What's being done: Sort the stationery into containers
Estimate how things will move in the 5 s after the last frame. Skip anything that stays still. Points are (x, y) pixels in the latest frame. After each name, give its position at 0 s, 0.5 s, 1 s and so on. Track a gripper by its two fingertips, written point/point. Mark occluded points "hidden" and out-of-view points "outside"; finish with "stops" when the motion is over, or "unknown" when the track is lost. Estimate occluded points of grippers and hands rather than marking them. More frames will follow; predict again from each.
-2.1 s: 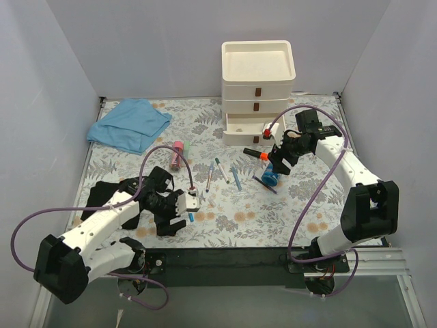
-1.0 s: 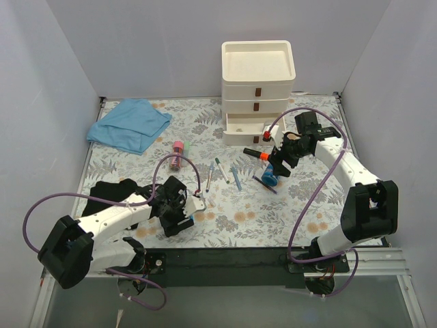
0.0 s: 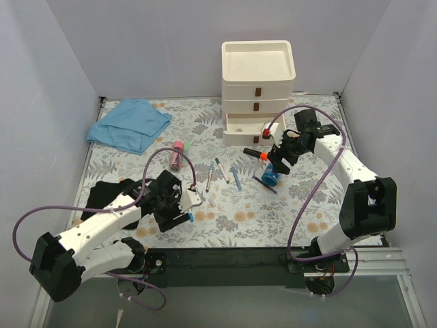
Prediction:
robot's left gripper: (167, 213)/(172, 228) (150, 214)/(154, 229) (88, 172)/(113, 170) (59, 173)/(85, 157) (55, 166)/(78, 149) (57, 163)/(80, 146) (59, 163)/(82, 147) (59, 163)/(82, 147) (60, 163)/(82, 147) (58, 159)/(81, 143) (58, 157)/(80, 140)
robot's right gripper: (273, 171)/(279, 155) (254, 173)/(257, 156) (219, 194)/(213, 178) (180, 218)/(174, 203) (157, 234)/(149, 220) (148, 246)/(140, 232) (148, 254)/(138, 239) (145, 257)/(135, 243) (143, 256)/(134, 243) (142, 255)/(136, 245) (143, 252)/(138, 245)

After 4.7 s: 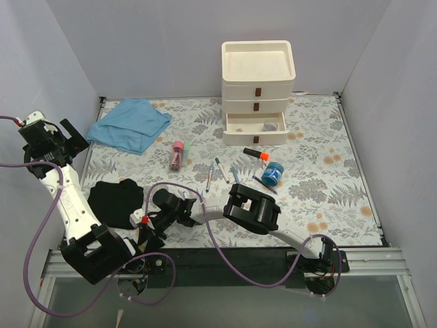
small yellow eraser: (142, 247) (143, 246) (167, 191) (206, 133) (230, 125) (240, 124) (241, 128) hidden hidden hidden hidden
cream bottom drawer: (255, 130) (255, 130) (255, 130) (255, 130) (255, 130) (255, 130) (255, 130) (255, 130) (255, 127) (255, 121) (255, 118)
robot's left gripper: (58, 158)/(81, 142) (56, 155)/(79, 138) (60, 141)/(82, 126) (119, 135)/(139, 131) (135, 129)/(153, 127) (150, 127)/(168, 129) (158, 136)/(175, 140) (158, 138)/(175, 142) stops
robot's right gripper: (143, 255)/(138, 246) (144, 250)/(140, 243) (165, 199)/(163, 193) (211, 118)/(213, 113) (238, 118)/(240, 113) (239, 129)/(243, 118) (248, 132)/(249, 128) (253, 143)/(253, 143) (252, 134)/(252, 134) (252, 123)/(252, 123) (254, 113)/(254, 113)

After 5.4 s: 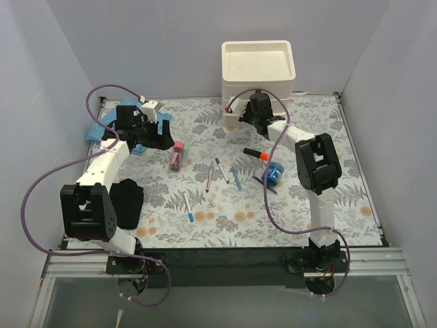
robot's left gripper: (158, 140)/(174, 143) (158, 140)/(174, 143) (158, 141)/(174, 144) (159, 144)/(176, 147) (159, 143)/(176, 145) (162, 142)/(178, 144) (198, 140)/(199, 140) (221, 130)/(221, 129) (224, 125)/(225, 124) stops
robot's right gripper: (254, 113)/(254, 113) (247, 126)/(247, 126) (249, 122)/(249, 122) (252, 121)/(252, 121) (253, 122)/(253, 122) (255, 121)/(269, 113) (257, 127)/(269, 126) (251, 116)/(261, 116) (249, 105)/(256, 106) (250, 109)/(258, 110) (251, 107)/(263, 108)

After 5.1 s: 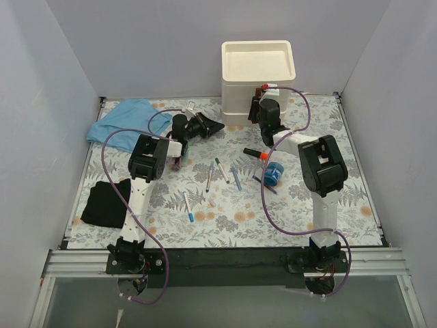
cream middle drawer: (256, 105) (256, 106) (256, 108) (256, 110) (255, 112) (254, 115) (255, 115) (262, 116) stops
pink-capped pencil tube: (176, 156) (176, 156) (177, 156) (178, 156) (178, 156) (178, 156) (173, 162) (173, 164) stops
robot's left gripper: (224, 126)/(224, 125) (225, 124)/(225, 123) (226, 120)/(227, 119) (229, 121)/(229, 119) (229, 119)/(229, 118) (226, 121)/(227, 119) (219, 133)/(221, 128) (201, 131)/(206, 123) (200, 111)/(207, 106) (197, 101)/(198, 101) (193, 120)/(194, 120)
robot's right gripper: (252, 108)/(262, 108) (257, 112)/(257, 112) (256, 117)/(256, 117) (256, 120)/(256, 120) (254, 125)/(254, 125) (252, 130)/(252, 130) (244, 133)/(259, 130) (267, 125)/(286, 120) (307, 105)/(322, 103) (315, 86)/(315, 86) (295, 83)/(295, 83)

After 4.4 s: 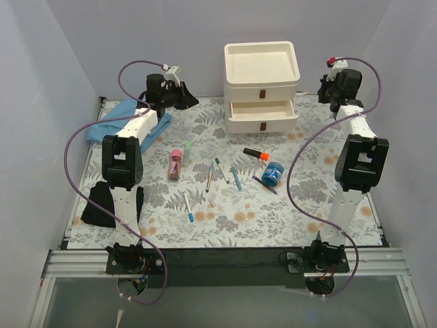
black and orange highlighter: (256, 154) (256, 154) (256, 154) (256, 154) (256, 154) (256, 154) (256, 154) (256, 154) (256, 154) (257, 144) (257, 118)
robot's left gripper: (198, 102)/(199, 102) (192, 118)/(193, 118) (191, 120)/(193, 121) (172, 126)/(188, 128) (169, 143)/(186, 144) (168, 144)/(185, 145) (168, 145)/(185, 146) (169, 146)/(186, 148) (170, 148)/(187, 149) (171, 143)/(187, 144) (172, 134)/(189, 135)
robot's right gripper: (319, 92)/(319, 92) (300, 83)/(300, 83) (295, 85)/(295, 85) (303, 115)/(313, 110) (267, 154)/(271, 140) (261, 159)/(265, 142) (260, 163)/(263, 149) (260, 162)/(263, 148) (261, 158)/(262, 154) (264, 145)/(265, 141) (262, 121)/(263, 116)

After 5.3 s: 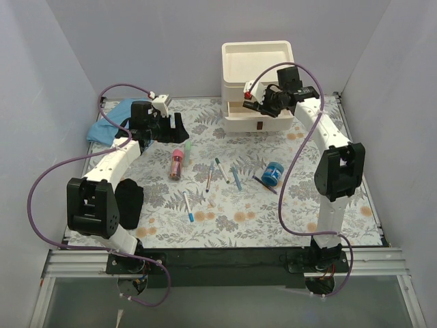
pale green highlighter: (187, 153) (187, 153) (187, 153) (187, 153) (187, 153) (190, 143) (206, 114) (235, 102) (246, 106) hidden hidden
pink-capped pencil tube: (176, 165) (176, 165) (176, 165) (176, 165) (176, 165) (167, 166) (161, 166) (166, 165) (179, 163) stops
robot's left gripper: (172, 134)/(189, 136) (172, 134)/(188, 136) (187, 155)/(200, 163) (184, 142)/(197, 145) (184, 143)/(193, 146) (189, 141)/(194, 142) (211, 103)/(215, 106) (244, 93)/(246, 99) (255, 100)/(256, 107) (257, 97)/(259, 107) (244, 93)/(252, 114)
robot's right gripper: (262, 112)/(263, 107) (263, 110)/(268, 95) (265, 127)/(274, 115) (264, 135)/(273, 124) (270, 137)/(279, 127) (272, 137)/(281, 128) (276, 132)/(286, 122) (281, 135)/(290, 126) (287, 138)/(298, 130) (289, 139)/(300, 131) (288, 140)/(297, 132)

